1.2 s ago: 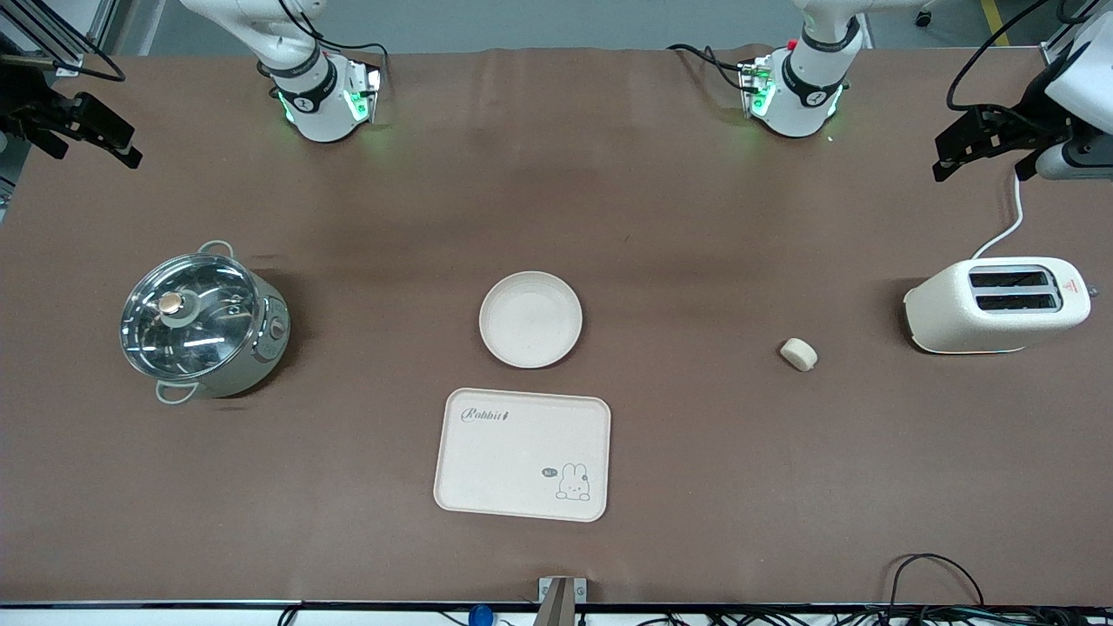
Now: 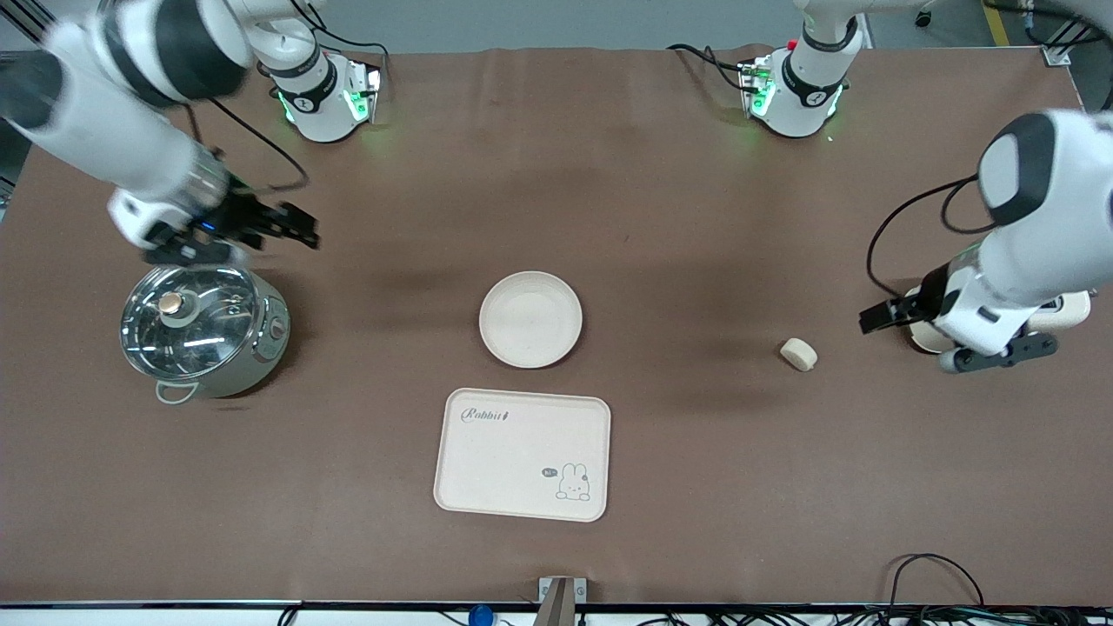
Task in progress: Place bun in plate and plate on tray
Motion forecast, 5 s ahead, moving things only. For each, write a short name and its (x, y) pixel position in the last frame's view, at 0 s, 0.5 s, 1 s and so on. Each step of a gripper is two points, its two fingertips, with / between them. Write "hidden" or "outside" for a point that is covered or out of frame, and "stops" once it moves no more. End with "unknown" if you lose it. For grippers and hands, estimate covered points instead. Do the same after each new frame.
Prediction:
small white bun: (798, 353) (798, 353) (798, 353) (790, 351) (719, 335) (608, 311) (556, 309) (559, 318) (566, 345) (551, 406) (542, 444)
round cream plate: (530, 318) (530, 318) (530, 318) (530, 318) (530, 318) (530, 318) (531, 320) (534, 326) (538, 353) (521, 411) (511, 447)
robot's left gripper: (865, 329)/(920, 317) (819, 370)/(861, 350) (795, 375)/(830, 353) (788, 358)/(805, 348) (712, 343)/(720, 337) (595, 304)/(605, 297) (545, 307)/(558, 297) (540, 331)/(571, 306) (643, 358)/(684, 324) (800, 362)/(858, 338) (925, 295)/(1001, 283)
robot's right gripper: (266, 246)/(317, 245) (383, 298)/(427, 299) (431, 313)/(472, 314) (464, 316)/(498, 315) (476, 320)/(500, 319) (481, 321)/(493, 321) (484, 322)/(490, 322) (487, 323)/(489, 323) (493, 344)/(496, 344) (464, 407)/(466, 407) (463, 437)/(465, 438)

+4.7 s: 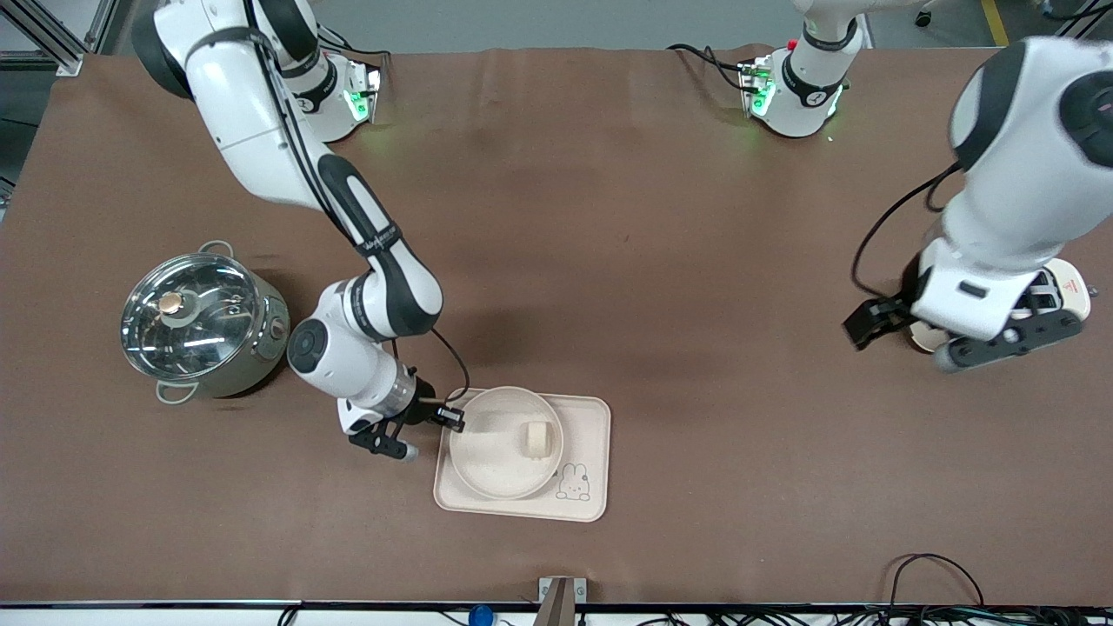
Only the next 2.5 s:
robot's left gripper: (859, 343)/(925, 323) (958, 264)/(1038, 259) (966, 195)/(1048, 192) (939, 170)/(1016, 169) (929, 169)/(1006, 169) (928, 164)/(1006, 165)
robot's right gripper: (459, 427)/(461, 428) (467, 437)/(469, 437) (467, 435)/(471, 436) (443, 412)/(476, 422) (285, 333)/(336, 342) (91, 233)/(161, 243)

